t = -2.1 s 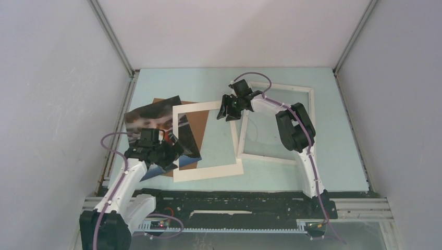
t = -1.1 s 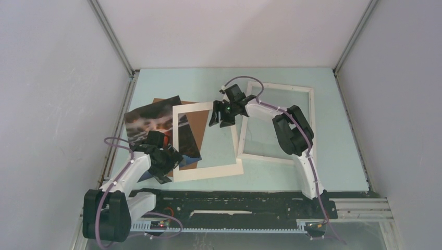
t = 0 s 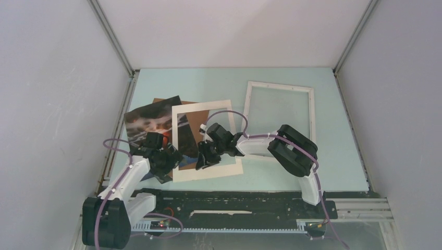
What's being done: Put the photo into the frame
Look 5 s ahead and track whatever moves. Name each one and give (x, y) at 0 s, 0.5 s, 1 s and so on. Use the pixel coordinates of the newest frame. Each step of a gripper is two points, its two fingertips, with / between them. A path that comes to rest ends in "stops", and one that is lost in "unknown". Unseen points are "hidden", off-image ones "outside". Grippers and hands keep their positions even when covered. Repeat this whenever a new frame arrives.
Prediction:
white mat border: (205, 140) (204, 140) (205, 140) (206, 139) (207, 138) (209, 137) (209, 137) (205, 136) (206, 116) (256, 114) (275, 118)
robot's left gripper: (173, 178)/(186, 164) (174, 177)/(186, 163) (174, 175)/(183, 165) (176, 171)/(176, 171) (176, 167)/(176, 167) (176, 164)/(176, 164) (176, 161)/(176, 161) (161, 149)/(171, 139) (129, 137)/(145, 124) (158, 139)/(173, 128) (191, 142)/(203, 133)
robot's right gripper: (197, 168)/(202, 167) (196, 168)/(201, 167) (196, 167)/(201, 166) (196, 167)/(201, 166) (194, 168)/(206, 162) (188, 174)/(198, 160) (189, 167)/(196, 157) (189, 157)/(189, 157) (217, 112)/(217, 112) (291, 113)/(291, 113) (313, 133)/(313, 133)

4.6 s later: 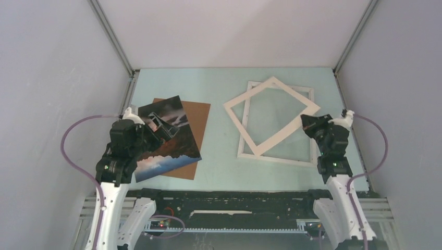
white mat border: (270, 113) (277, 120) (279, 125) (279, 125) (277, 128) (272, 131) (270, 130) (271, 129) (273, 124) (278, 122) (278, 120)
robot's left gripper: (164, 138)/(178, 127) (204, 146)/(216, 137) (243, 156)/(253, 145) (256, 152)/(262, 141) (259, 147)/(259, 147) (254, 143)/(254, 143) (249, 146)/(249, 146) (250, 143)/(250, 143) (250, 132)/(250, 132) (255, 128)/(255, 128) (256, 121)/(256, 121)
robot's right gripper: (302, 116)/(302, 116) (314, 135)/(314, 135) (311, 141)/(311, 141) (311, 144)/(311, 144) (311, 148)/(311, 148) (307, 149)/(315, 162) (306, 140)/(318, 153) (302, 136)/(315, 148) stops

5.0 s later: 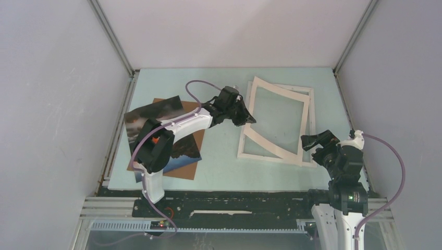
robot's left gripper: (256, 121)/(256, 121) (250, 125)/(250, 125) (254, 122)/(254, 122) (262, 117)/(262, 117) (265, 121)/(265, 121) (259, 127)/(267, 122) (253, 126)/(269, 120) (255, 123)/(273, 120) (254, 124)/(266, 123) (255, 124)/(258, 123) (255, 123)/(255, 123)

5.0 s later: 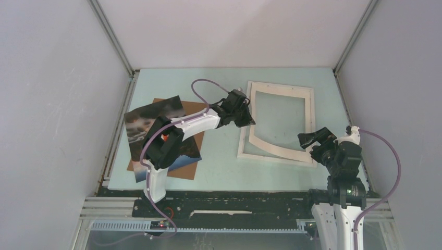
robot's left gripper: (255, 123)/(255, 123) (255, 124)/(256, 123) (250, 120)/(263, 118) (240, 119)/(258, 119) (217, 124)/(235, 122) (222, 119)/(239, 116) (223, 115)/(239, 113) (223, 116)/(239, 114) (223, 116)/(239, 114) (208, 125)/(226, 123) (153, 147)/(166, 133)
robot's right gripper: (300, 135)/(313, 145) (300, 135)/(313, 146) (299, 136)/(312, 147) (294, 134)/(308, 143) (255, 115)/(266, 121) (240, 88)/(249, 94) (241, 95)/(250, 101) (246, 95)/(254, 102) (243, 97)/(251, 103) (236, 99)/(245, 104) (201, 123)/(209, 125)

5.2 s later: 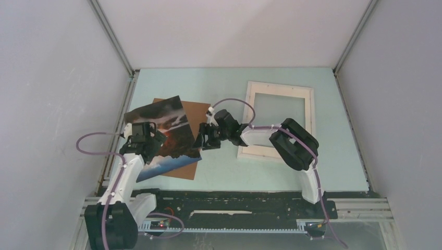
sunset photo: (160, 137) (160, 137) (160, 137) (160, 136) (160, 136) (158, 135) (167, 135) (238, 106) (303, 98) (297, 115) (290, 121)
robot's left gripper: (152, 155)/(163, 139) (158, 156)/(166, 140) (161, 154)/(168, 138) (162, 153)/(169, 138) (162, 153)/(170, 138) (163, 155)/(172, 140) (157, 144)/(167, 131) (167, 139)/(178, 127) (182, 135)/(193, 125) stops
robot's right gripper: (194, 146)/(203, 147) (199, 150)/(208, 152) (194, 151)/(202, 155) (188, 147)/(194, 151) (183, 139)/(188, 144) (186, 140)/(188, 141) (190, 136)/(190, 136) (264, 106)/(264, 106) (314, 102)/(314, 102) (276, 118)/(276, 118) (269, 118)/(269, 118)

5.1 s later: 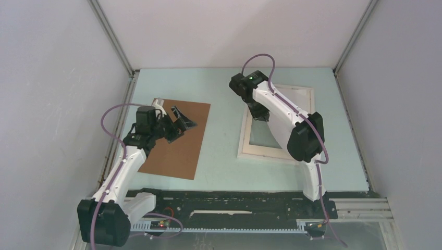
sunset photo: (289, 121) (291, 122) (291, 122) (283, 121) (278, 122) stops
robot's left gripper: (184, 133)/(196, 124) (184, 133)/(196, 124) (185, 133)/(196, 124) (185, 133)/(196, 124) (185, 133)/(196, 124) (187, 134)/(199, 125) (187, 136)/(199, 127) (191, 138)/(205, 131) (196, 139)/(211, 133) (204, 145)/(219, 139) (217, 147)/(231, 140)
robot's right gripper: (269, 120)/(269, 120) (274, 123)/(274, 123) (275, 120)/(275, 120) (254, 122)/(269, 120) (249, 121)/(262, 125) (265, 107)/(275, 115) (266, 108)/(275, 116) (266, 98)/(275, 106) (274, 72)/(280, 81) (270, 75)/(277, 84) (265, 82)/(272, 89)

